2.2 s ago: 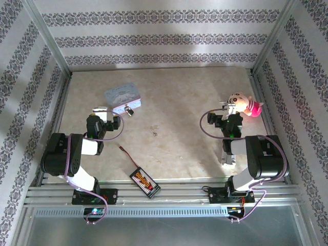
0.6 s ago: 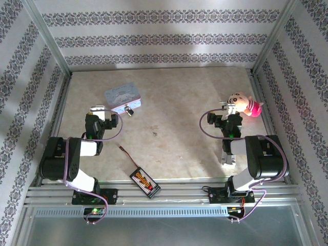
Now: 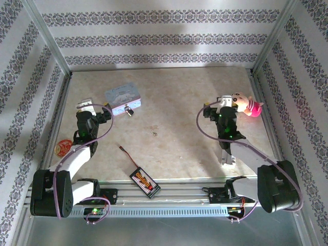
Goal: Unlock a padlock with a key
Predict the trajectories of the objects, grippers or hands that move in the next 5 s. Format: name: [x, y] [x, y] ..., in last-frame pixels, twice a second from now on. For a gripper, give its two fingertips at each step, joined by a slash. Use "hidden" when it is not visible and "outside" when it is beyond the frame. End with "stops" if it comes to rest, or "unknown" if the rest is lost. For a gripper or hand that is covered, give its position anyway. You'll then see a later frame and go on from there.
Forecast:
robot's left gripper: [88, 108]/[105, 103] [93, 111]/[109, 104] [96, 113]/[111, 106] [98, 114]/[113, 107] [98, 114]/[113, 107] [98, 113]/[112, 107] [103, 113]/[115, 105] [129, 112]/[141, 115] [161, 118]/[164, 124] [171, 116]/[173, 121] [172, 118]/[172, 118]
robot's right gripper: [209, 103]/[228, 103] [178, 112]/[197, 112] [154, 130]/[170, 127] [151, 131]/[162, 130] [156, 133]/[161, 132] [161, 134]/[161, 134] [161, 125]/[161, 125] [168, 110]/[168, 110] [167, 110]/[167, 110] [169, 112]/[169, 112] [170, 112]/[170, 112]

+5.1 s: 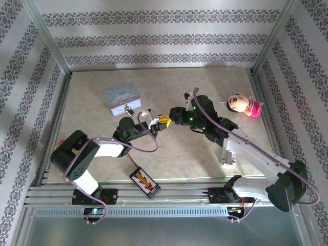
small silver key: hidden [163, 126] [162, 132] [160, 133] [161, 133] [168, 120] [175, 108] [173, 106] stops
robot's left gripper: [171, 119]/[171, 119] [166, 124]/[166, 124] [159, 136]/[159, 136] [158, 138]/[158, 138] [158, 134]/[158, 138] [153, 116]/[159, 130] [157, 104]/[164, 111] [167, 102]/[170, 105] stops
robot's right gripper: [170, 112]/[172, 112] [174, 116]/[179, 113] [164, 132]/[167, 128] [158, 134]/[160, 132] [160, 132]/[160, 131] [172, 119]/[172, 119] [180, 106]/[180, 106] [176, 105]/[176, 105] stops

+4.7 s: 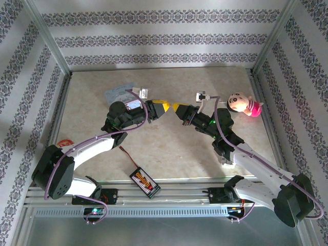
small silver key: [171, 105] [171, 105] [164, 109] [163, 117] [163, 127] [163, 126] [163, 126] [162, 124] [162, 124] [161, 121] [161, 121]
robot's left gripper: [168, 103]/[169, 104] [168, 104]/[168, 104] [161, 105]/[161, 105] [160, 120]/[160, 121] [160, 124]/[160, 124] [160, 125]/[160, 125] [161, 124]/[161, 125] [160, 122]/[160, 122] [160, 122]/[160, 122] [159, 118]/[159, 118] [159, 117]/[159, 117]
robot's right gripper: [174, 104]/[174, 104] [174, 104]/[174, 104] [174, 110]/[178, 108] [168, 120]/[172, 115] [164, 123]/[165, 119] [165, 123]/[166, 119] [163, 126]/[164, 122] [162, 125]/[163, 123] stops

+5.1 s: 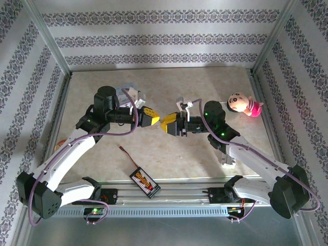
small silver key: [160, 121] [160, 121] [160, 121] [164, 118] [170, 114] [174, 114] [174, 113] [173, 113] stops
robot's left gripper: [159, 118]/[159, 118] [159, 118]/[159, 118] [159, 118]/[159, 118] [153, 104]/[159, 117] [128, 99]/[145, 97] [123, 116]/[138, 112] [123, 109]/[139, 105] [122, 111]/[132, 107] [122, 113]/[131, 110] [123, 113]/[132, 110] [124, 110]/[130, 108]
robot's right gripper: [160, 125]/[161, 121] [161, 124]/[162, 120] [161, 123]/[161, 121] [166, 117]/[166, 117] [173, 113]/[173, 113] [175, 117]/[175, 117] [175, 117]/[175, 117] [175, 116]/[175, 116] [174, 117]/[174, 117] stops

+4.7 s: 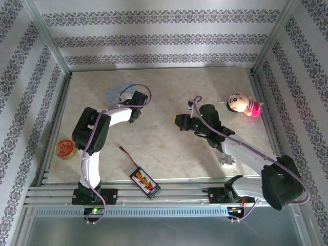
small silver key: [172, 114] [171, 114] [177, 121] [184, 131] [186, 132] [185, 129] [185, 128] [184, 128] [183, 129] [174, 134] [166, 135]
light blue tin box: [123, 98] [123, 97] [127, 102] [139, 111] [145, 114] [144, 113] [144, 112] [144, 112] [144, 112] [146, 113] [147, 114]
robot's left gripper: [123, 111]/[132, 108] [125, 109]/[128, 108] [129, 113]/[132, 112] [152, 126]/[156, 124] [152, 129]/[161, 124] [146, 128]/[153, 124] [144, 127]/[152, 124] [145, 127]/[152, 124] [147, 126]/[152, 124] [154, 128]/[157, 125] [155, 130]/[158, 127]
robot's right gripper: [174, 117]/[174, 117] [173, 117]/[173, 117] [176, 122]/[176, 122] [186, 132]/[186, 132] [188, 136]/[188, 136] [187, 133]/[187, 133] [186, 132]/[186, 132] [185, 131]/[185, 131] [185, 131]/[185, 131] [174, 139]/[174, 139] [166, 136]/[166, 136]

